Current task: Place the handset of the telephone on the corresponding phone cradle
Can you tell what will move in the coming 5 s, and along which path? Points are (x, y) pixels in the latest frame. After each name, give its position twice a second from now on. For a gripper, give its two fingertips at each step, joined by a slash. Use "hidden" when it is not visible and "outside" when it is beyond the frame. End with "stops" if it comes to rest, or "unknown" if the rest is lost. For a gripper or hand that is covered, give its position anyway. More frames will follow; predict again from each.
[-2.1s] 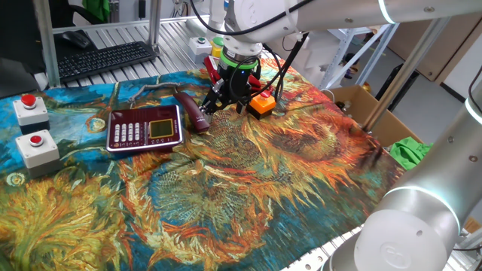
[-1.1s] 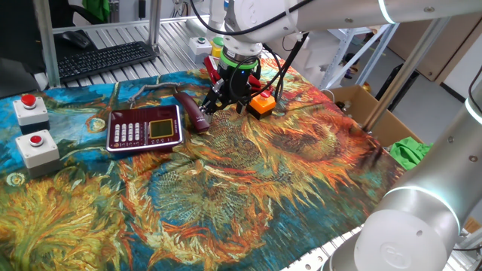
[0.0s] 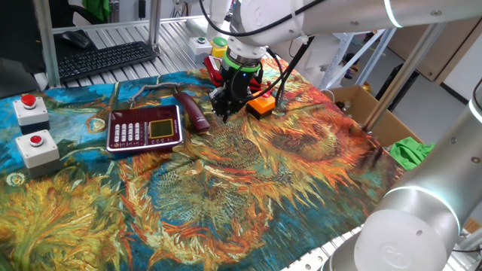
gripper: (217, 124)/(224, 123) (218, 124)/(218, 124) (209, 120)/(209, 120) (200, 114)/(200, 114) (194, 110)/(200, 109) (192, 107)/(202, 106) (192, 107)/(199, 106) (197, 107)/(197, 107) (196, 107)/(196, 107) (197, 106)/(197, 106) (192, 108)/(201, 106)

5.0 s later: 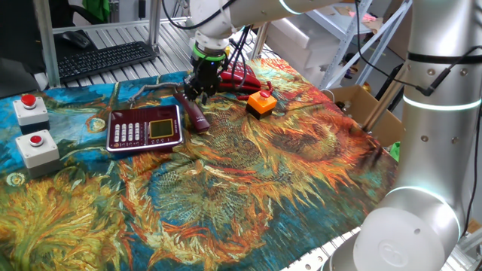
gripper: (192, 108)/(201, 106) (187, 107)/(195, 106) (186, 105)/(191, 104) (185, 103)/(190, 102) (183, 104)/(193, 102) (177, 104)/(198, 101) (178, 107)/(198, 104) (178, 108)/(199, 105) (180, 109)/(196, 106) (183, 108)/(194, 106) (182, 102)/(193, 100)

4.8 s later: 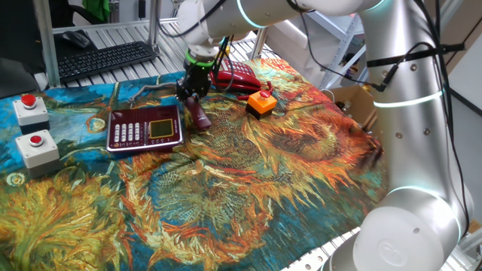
maroon telephone handset: (194, 108) (193, 102) (185, 93) (178, 89) (171, 92) (164, 95) (161, 97) (160, 97) (159, 98) (157, 96) (154, 94)
gripper: (183, 107)/(194, 105) (181, 98)/(192, 96) (171, 90)/(183, 87) (166, 89)/(177, 86) (156, 93)/(168, 88) (149, 96)/(160, 92) (147, 100)/(159, 95) (145, 99)/(157, 95) (145, 99)/(157, 95) (144, 94)/(158, 91) (145, 89)/(160, 89)

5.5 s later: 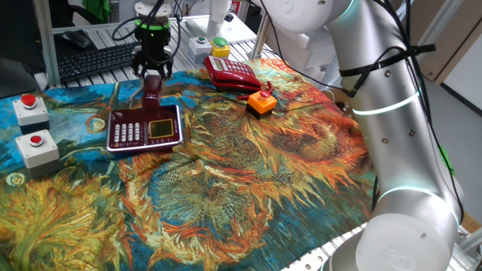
maroon telephone handset: (152, 92) (155, 89) (163, 87) (169, 86) (175, 86) (180, 87) (180, 91) (179, 95) (180, 99) stops
gripper: (146, 88)/(160, 89) (148, 88)/(163, 88) (152, 88)/(165, 86) (158, 88)/(170, 84) (164, 88)/(175, 84) (169, 90)/(179, 85) (168, 93)/(178, 88) (167, 98)/(177, 93) (168, 101)/(178, 97) stops

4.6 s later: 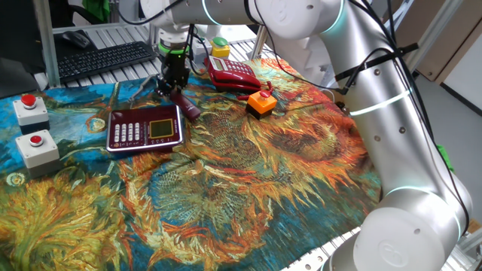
gripper: (168, 102)/(178, 97) (168, 102)/(178, 98) (168, 102)/(178, 98) (167, 102)/(179, 97) (166, 101)/(180, 95) (167, 97)/(182, 92) (168, 94)/(185, 92) (167, 91)/(190, 93) (168, 90)/(189, 96) (169, 88)/(188, 98) (169, 88)/(186, 100)

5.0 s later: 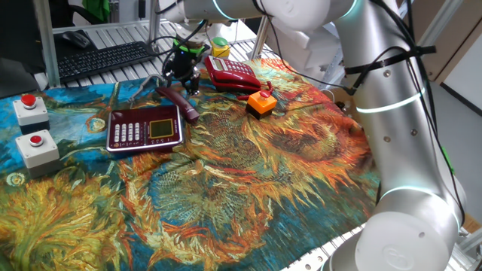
gripper: (169, 88)/(186, 100) (170, 87)/(185, 101) (171, 88)/(184, 103) (170, 86)/(183, 104) (170, 87)/(181, 105) (171, 86)/(180, 105) stops

